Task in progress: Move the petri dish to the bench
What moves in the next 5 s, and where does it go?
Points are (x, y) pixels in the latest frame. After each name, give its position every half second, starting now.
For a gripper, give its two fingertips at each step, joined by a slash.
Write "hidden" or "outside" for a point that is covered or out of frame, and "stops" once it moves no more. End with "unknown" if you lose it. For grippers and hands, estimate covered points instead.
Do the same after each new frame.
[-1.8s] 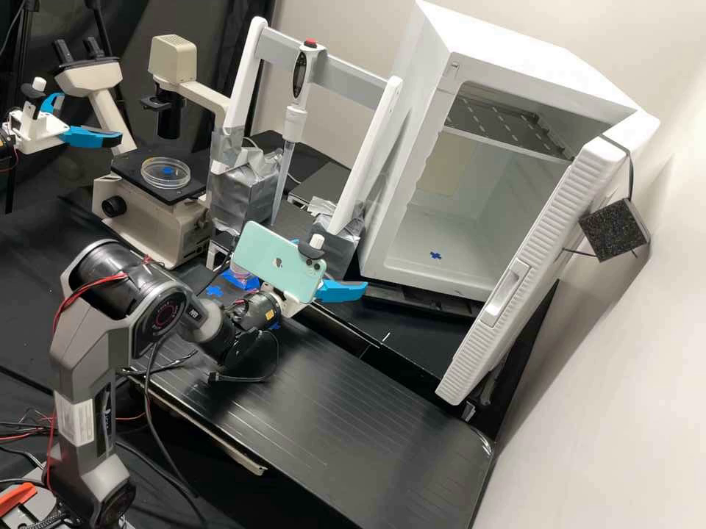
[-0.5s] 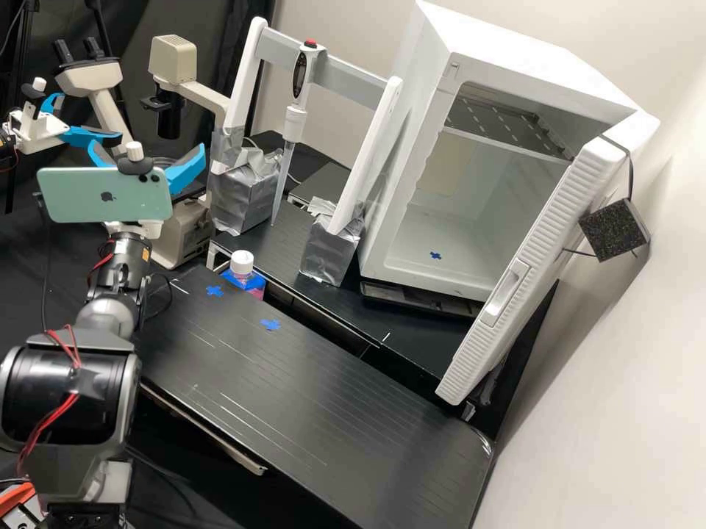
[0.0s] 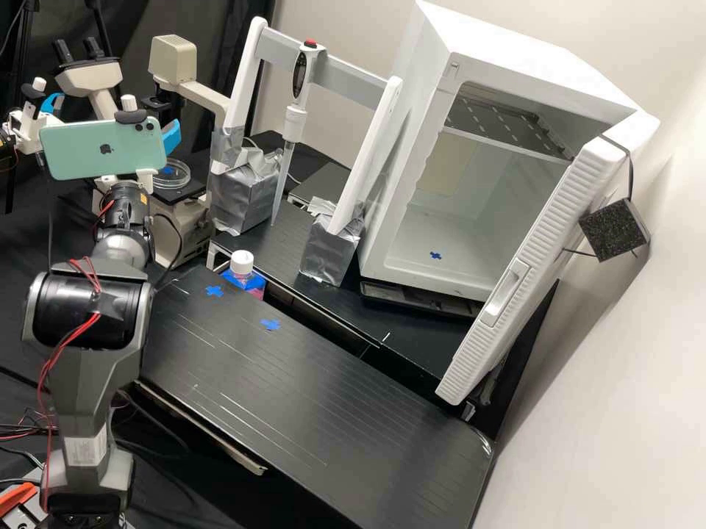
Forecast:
robot's right gripper: (179, 126)/(83, 126) (185, 138)/(98, 138) (192, 159)/(111, 151) (203, 169)/(124, 160) (187, 168)/(143, 164) (187, 165)/(144, 160) (208, 171)/(130, 160) (215, 173)/(138, 162) (197, 171)/(154, 165) stops

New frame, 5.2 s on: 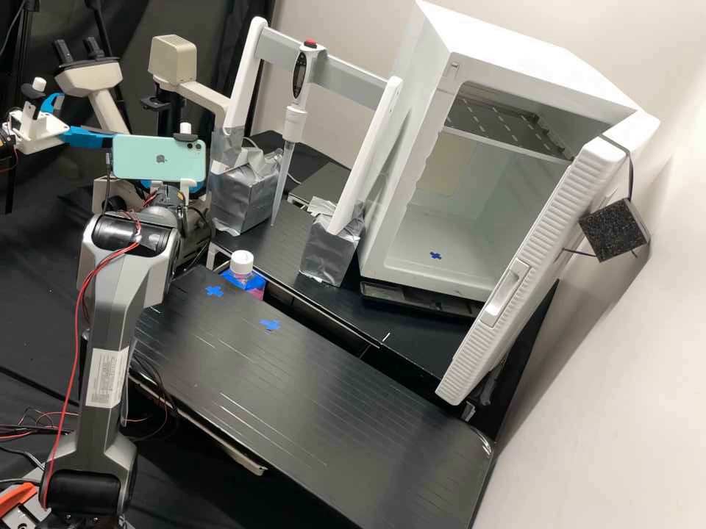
clear petri dish: hidden hidden hidden hidden hidden hidden hidden (271, 303) (284, 320) (288, 328) (286, 328)
robot's right gripper: (198, 170)/(155, 164) (197, 171)/(154, 164) (196, 171)/(152, 164) (184, 185)/(137, 179) (191, 225)/(141, 218) (231, 253)/(183, 241) (268, 281)/(222, 265) (301, 322)/(257, 301) (308, 335)/(265, 313) (324, 354)/(247, 313) (317, 352)/(238, 312)

